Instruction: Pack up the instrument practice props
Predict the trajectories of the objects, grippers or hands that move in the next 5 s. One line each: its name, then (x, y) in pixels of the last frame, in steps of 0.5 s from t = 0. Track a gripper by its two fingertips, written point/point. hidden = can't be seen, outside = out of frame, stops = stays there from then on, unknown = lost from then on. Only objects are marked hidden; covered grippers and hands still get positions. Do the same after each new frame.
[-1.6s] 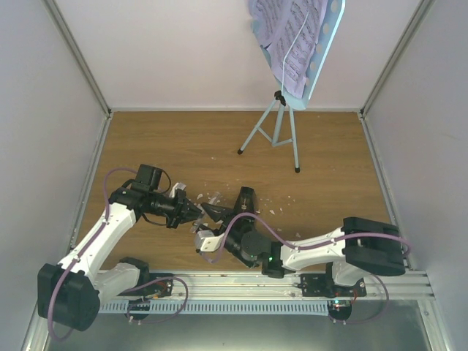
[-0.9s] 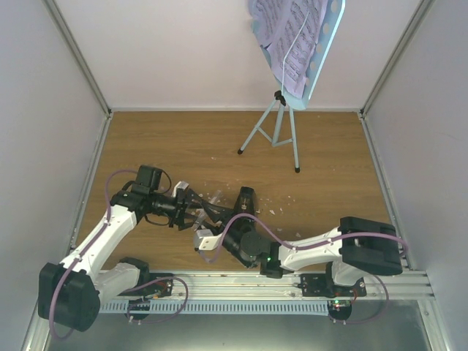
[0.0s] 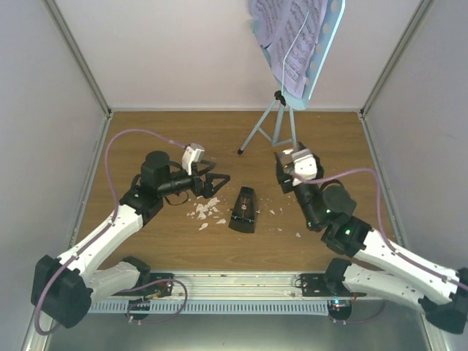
black metronome body: (244, 211) (244, 211) (244, 211) (244, 211) (244, 211) (244, 211) (241, 210) (236, 204) (235, 201) stops
clear plastic metronome cover: (287, 159) (288, 166) (289, 173) (289, 178) (289, 180) (289, 181) (289, 181) (290, 181) (290, 181) (284, 184) (257, 203)
robot's left gripper: (215, 165)/(229, 178) (247, 167)/(250, 190) (252, 180)/(251, 197) (252, 186)/(252, 199) (253, 186)/(253, 201) (254, 187)/(253, 200) (250, 186)/(251, 196) (233, 177)/(239, 186) (232, 165)/(247, 182) (223, 134)/(245, 149) (190, 130)/(215, 141)
robot's right gripper: (276, 152)/(298, 144) (289, 164)/(307, 159) (285, 170)/(301, 165) (284, 171)/(300, 166) (284, 173)/(300, 168) (284, 173)/(300, 168) (285, 173)/(301, 169) (284, 174)/(301, 169) (285, 174)/(301, 169) (278, 177)/(293, 170) (250, 202)/(262, 191)

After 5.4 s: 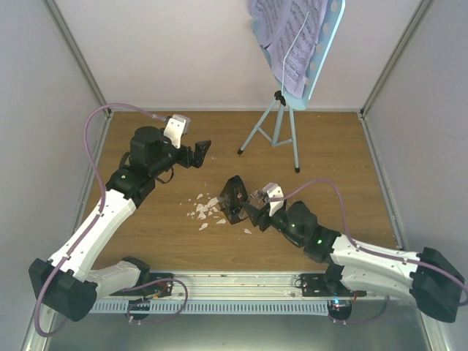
clear plastic metronome cover: (249, 203) (243, 202) (240, 202) (240, 202) (239, 201) (238, 200) (237, 198) (237, 197) (238, 196) stops
robot's right gripper: (242, 203)/(256, 192) (234, 200)/(247, 189) (232, 201)/(246, 191) (234, 200)/(248, 190) (232, 202)/(246, 191) (230, 200)/(244, 190) (229, 199)/(243, 189) (229, 198)/(243, 188) (230, 197)/(243, 187) (232, 195)/(246, 185) (233, 194)/(246, 183)

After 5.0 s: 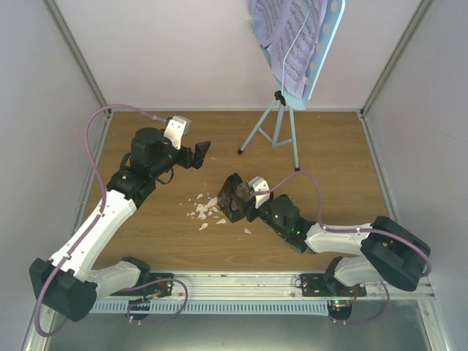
robot's right gripper: (233, 194)/(246, 183) (231, 194)/(244, 184) (231, 194)/(244, 184) (232, 193)/(246, 183) (231, 196)/(244, 185) (230, 194)/(244, 185) (229, 193)/(242, 184) (228, 193)/(241, 183) (227, 194)/(241, 182) (224, 198)/(243, 181) (240, 192)/(263, 175)

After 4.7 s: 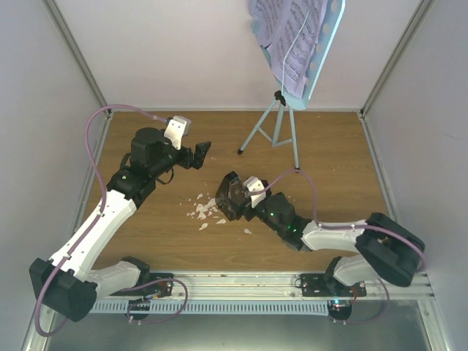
clear plastic metronome cover: (237, 192) (237, 193) (237, 193) (238, 194) (239, 194) (239, 194) (240, 194) (243, 194) (248, 193) (249, 192) (248, 189)
robot's left gripper: (184, 132)/(210, 144) (180, 132)/(206, 144) (181, 148)/(206, 154) (229, 176)/(246, 195) (230, 172)/(247, 191) (232, 174)/(241, 185) (232, 174)/(241, 184) (233, 175)/(245, 181) (236, 177)/(256, 184) (226, 156)/(250, 167) (209, 145)/(233, 158)
robot's right gripper: (226, 197)/(248, 179) (272, 172)/(298, 164) (309, 166)/(332, 171) (306, 173)/(328, 177) (302, 175)/(324, 177) (300, 176)/(321, 178) (300, 176)/(321, 177) (299, 177)/(320, 178) (297, 179)/(318, 180) (265, 198)/(285, 191) (246, 215)/(265, 204)

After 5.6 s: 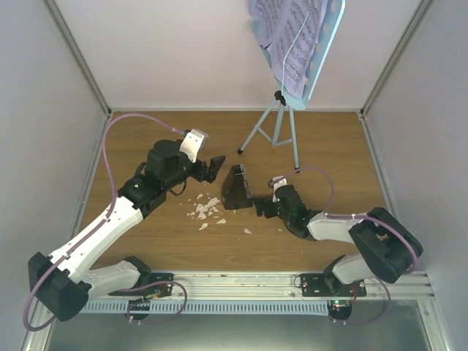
black metronome body: (237, 189) (237, 189) (237, 189) (236, 189) (236, 188) (235, 187) (233, 186) (233, 186) (233, 186) (212, 188) (190, 186)
clear plastic metronome cover: (246, 182) (246, 182) (246, 182) (245, 181) (244, 180) (243, 180) (242, 179) (242, 179) (242, 179) (220, 182) (195, 183)
robot's left gripper: (199, 143)/(224, 157) (196, 144)/(222, 158) (195, 143)/(221, 157) (195, 142)/(221, 157) (194, 142)/(220, 157) (194, 142)/(220, 157) (194, 142)/(220, 157) (194, 143)/(220, 157) (198, 144)/(223, 158) (185, 144)/(213, 157) (179, 145)/(208, 158)
robot's right gripper: (254, 199)/(276, 194) (246, 210)/(267, 198) (239, 216)/(260, 202) (235, 210)/(257, 197) (237, 210)/(256, 198) (239, 208)/(251, 200) (239, 208)/(251, 200) (246, 206)/(267, 194) (257, 182)/(271, 180) (229, 194)/(241, 188) (198, 198)/(208, 190)

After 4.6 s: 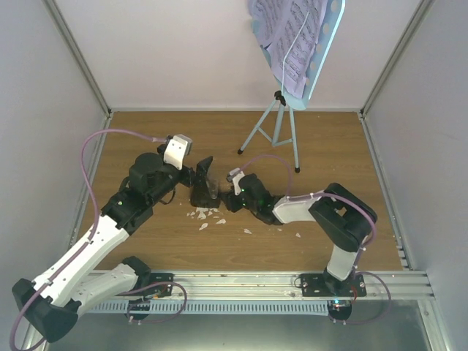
black metronome body: (205, 188) (185, 186) (170, 181) stops
clear plastic metronome cover: (212, 184) (190, 183) (174, 179) stops
light blue music stand with sheet music: (292, 70) (292, 70) (292, 70) (292, 70) (292, 70) (292, 70) (292, 71) (291, 73) (281, 79) (256, 86) (243, 89)
robot's left gripper: (184, 144)/(212, 158) (177, 145)/(206, 158) (174, 145)/(203, 157) (181, 134)/(210, 149) (185, 137)/(212, 152) stops
robot's right gripper: (219, 195)/(231, 188) (192, 199)/(201, 191) (172, 195)/(181, 186) (204, 188)/(220, 174) (295, 132)/(315, 130) (296, 82)/(312, 74) (281, 76)/(289, 68) (281, 73)/(284, 70) (267, 93)/(269, 89) (239, 117)/(238, 113) (230, 122)/(230, 117)

